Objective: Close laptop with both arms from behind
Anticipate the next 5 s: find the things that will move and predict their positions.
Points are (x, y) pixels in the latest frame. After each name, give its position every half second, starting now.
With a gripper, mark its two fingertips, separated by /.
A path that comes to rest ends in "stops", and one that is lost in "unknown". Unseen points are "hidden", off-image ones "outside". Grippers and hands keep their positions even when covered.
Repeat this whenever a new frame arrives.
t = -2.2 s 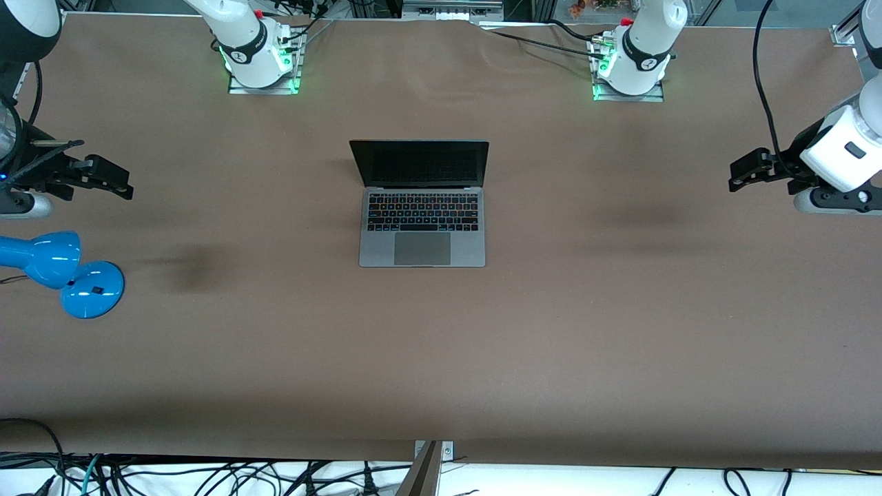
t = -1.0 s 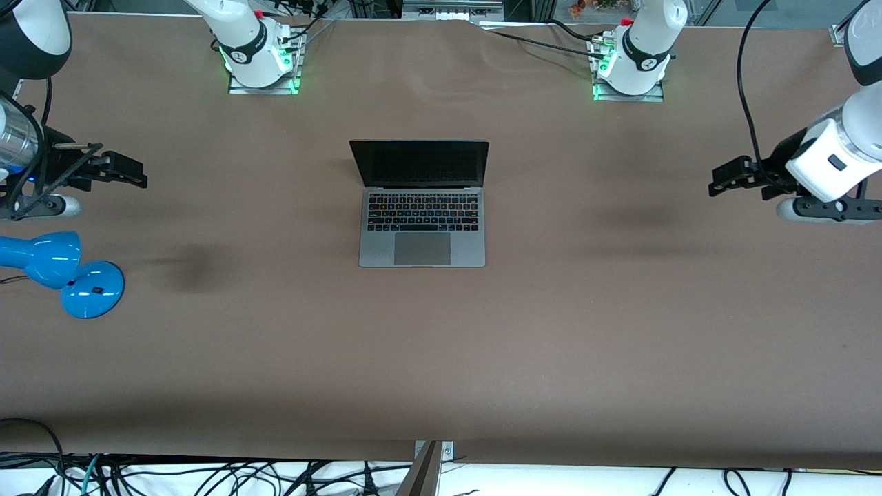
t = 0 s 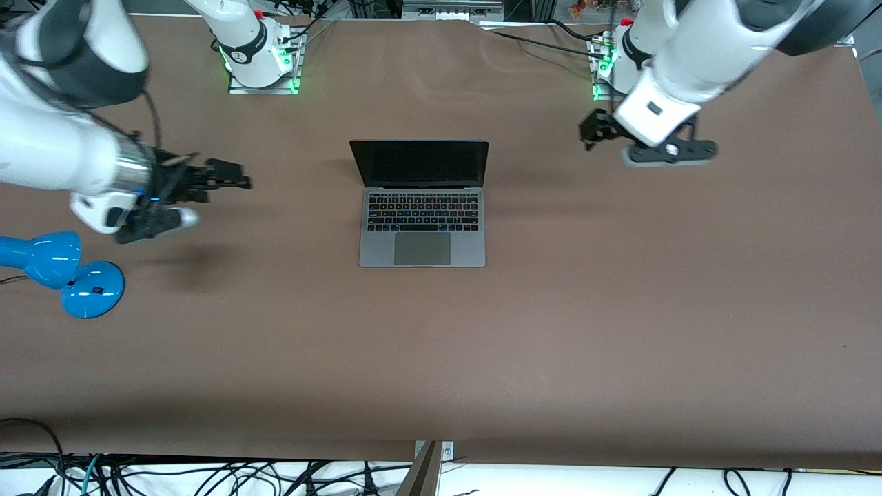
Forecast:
silver laptop: (422, 203) (422, 203) (422, 203) (422, 203) (422, 203) (422, 203) (422, 208) (422, 215) (422, 222) stops
robot's left gripper: (588, 146)/(637, 144) (526, 127)/(572, 123) (496, 112)/(529, 108) (493, 109)/(494, 109) (476, 118)/(477, 118) (467, 127)/(468, 126) (471, 140)/(472, 140) (475, 150)/(475, 150) (477, 167)/(477, 167) (478, 183)/(478, 183) (479, 192)/(479, 192)
robot's right gripper: (210, 197)/(250, 185) (308, 172)/(341, 171) (340, 145)/(348, 145) (354, 124)/(355, 124) (361, 121)/(362, 121) (363, 126)/(363, 126) (362, 137)/(362, 137) (360, 157)/(360, 157) (361, 173)/(361, 173) (364, 185)/(365, 185) (360, 201)/(360, 201)

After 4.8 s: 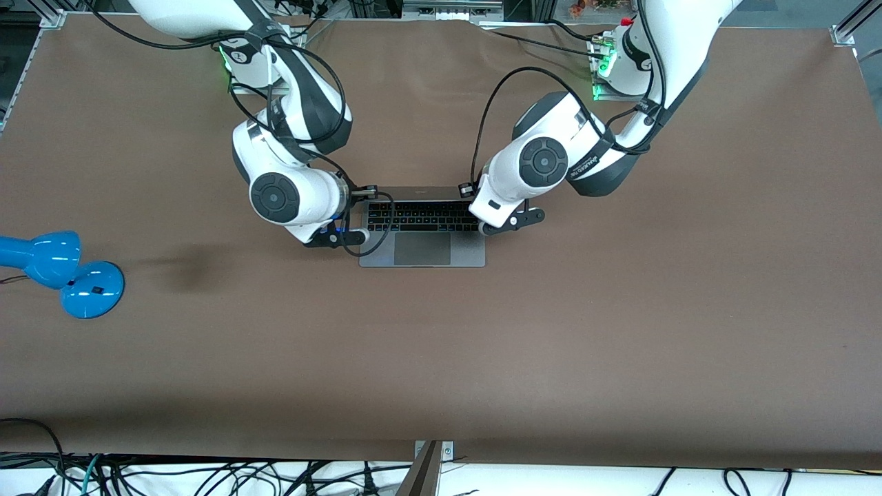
robot's left gripper: (478, 189)/(478, 189) (481, 200)/(481, 200) (480, 208)/(481, 208) (482, 230)/(483, 230) (480, 234)/(480, 234) (480, 240)/(480, 240) (478, 244)/(479, 244) (479, 248)/(479, 247) (477, 249)/(477, 249) (477, 250)/(477, 250) (472, 256)/(483, 253)
robot's right gripper: (360, 194)/(360, 194) (360, 210)/(361, 210) (358, 226)/(358, 226) (360, 233)/(360, 233) (361, 237)/(361, 237) (362, 246)/(362, 246) (363, 250)/(364, 250) (365, 255)/(365, 255) (366, 258)/(367, 258) (364, 262)/(368, 261) (306, 247)/(339, 241)

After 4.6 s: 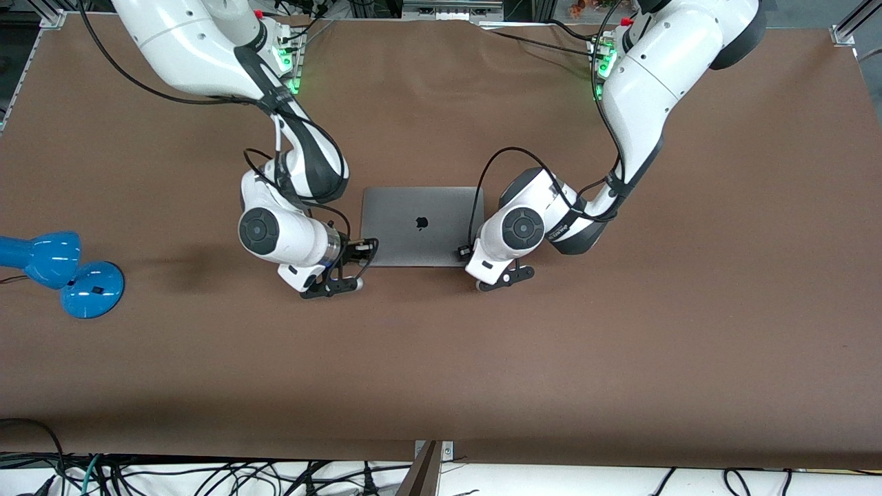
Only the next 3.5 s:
robot's left gripper: (477, 250)/(477, 250) (473, 258)/(490, 253) (490, 230)/(530, 221) (541, 181)/(589, 175) (615, 159)/(668, 158) (682, 161)/(739, 161) (697, 152)/(755, 150) (707, 139)/(764, 142)
robot's right gripper: (358, 259)/(369, 257) (279, 242)/(318, 236) (185, 217)/(233, 215) (91, 191)/(147, 194) (65, 176)/(122, 179) (75, 170)/(130, 170) stops

